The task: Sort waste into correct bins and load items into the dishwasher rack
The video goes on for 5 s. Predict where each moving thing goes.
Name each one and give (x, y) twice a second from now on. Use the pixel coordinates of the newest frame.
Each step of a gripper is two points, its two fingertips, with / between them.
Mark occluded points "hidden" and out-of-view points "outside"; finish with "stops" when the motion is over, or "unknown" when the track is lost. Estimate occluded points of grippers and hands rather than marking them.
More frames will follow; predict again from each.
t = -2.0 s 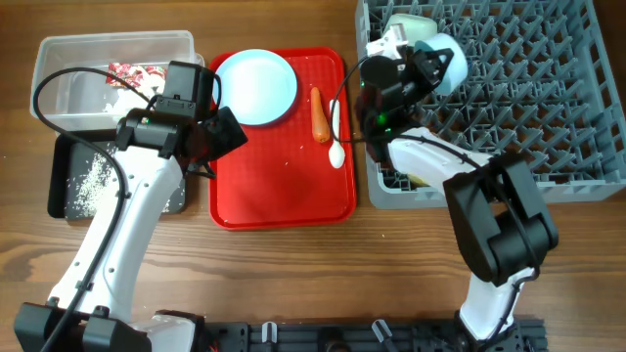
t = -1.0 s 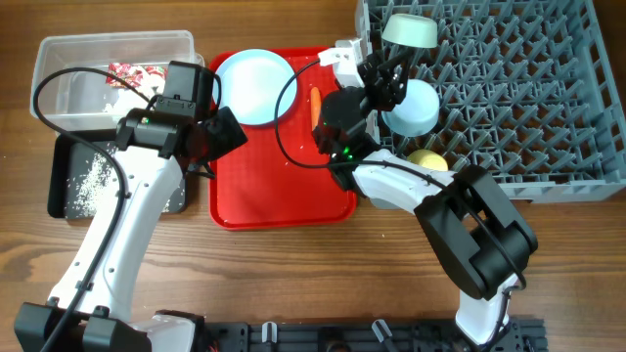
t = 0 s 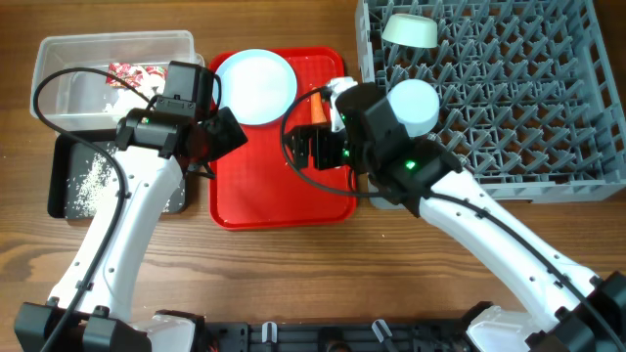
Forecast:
light blue plate: (254, 87) (254, 87) (254, 92) (261, 107) (322, 86) (450, 19) (474, 49) stops
robot's left gripper: (186, 161)/(232, 135) (163, 163)/(202, 129) (120, 177)/(148, 133) (120, 177)/(148, 133) (120, 177)/(148, 133) (120, 177)/(148, 133) (120, 177)/(148, 133) (120, 177)/(148, 133) (120, 177)/(148, 132) (180, 147)/(209, 108) (293, 119)/(338, 110)
robot's right gripper: (286, 138)/(331, 130) (271, 77)/(317, 78) (285, 97)/(300, 100) (294, 118)/(295, 118) (357, 90)/(357, 90) (540, 9)/(540, 9) (519, 17)/(519, 17) (479, 29)/(534, 11) (378, 78)/(419, 66) (407, 82)/(453, 80) (457, 107)/(516, 112)

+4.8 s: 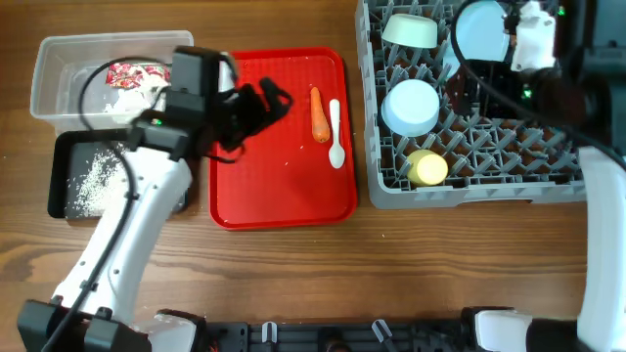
orange carrot: (319, 115) (319, 115) (319, 115) (309, 124) (186, 144) (121, 155) (142, 155) stops
robot's left gripper: (254, 124)/(292, 100) (286, 114)/(325, 109) (301, 120)/(331, 119) (304, 126)/(315, 125) (189, 130)/(205, 123) (110, 182)/(116, 170) (120, 198)/(127, 173) (202, 150)/(232, 132) (179, 154)/(222, 130) (141, 175)/(175, 137) (142, 179)/(176, 141)
robot's right gripper: (449, 86)/(507, 90) (459, 109)/(519, 114) (461, 109)/(521, 114) (461, 109)/(521, 114) (461, 109)/(522, 114) (461, 108)/(522, 114) (461, 108)/(521, 114) (426, 97)/(482, 100) (316, 122)/(360, 121) (312, 146)/(343, 148) (316, 151)/(327, 153)

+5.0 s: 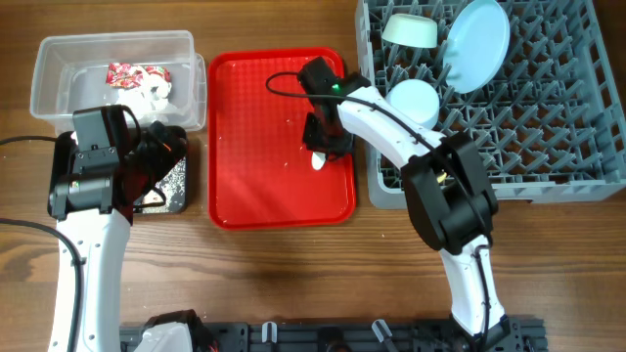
white plastic spoon: (324, 137) (309, 130) (424, 73) (480, 123) (466, 135) (461, 140) stops
robot's left gripper: (142, 179)/(176, 141) (142, 179)/(176, 141) (142, 179)/(176, 141) (142, 179)/(176, 141) (142, 179)/(176, 141) (142, 179)/(176, 141) (142, 179)/(176, 141) (142, 179)/(176, 141) (136, 172)/(172, 134) (157, 183)/(197, 161) (167, 192)/(209, 179)
robot's right gripper: (316, 151)/(327, 153) (306, 160)/(308, 160) (459, 84)/(460, 85) (468, 112)/(475, 141) (468, 160)/(516, 189) (466, 129)/(526, 121) (408, 190)/(460, 165) (406, 199)/(456, 175) stops

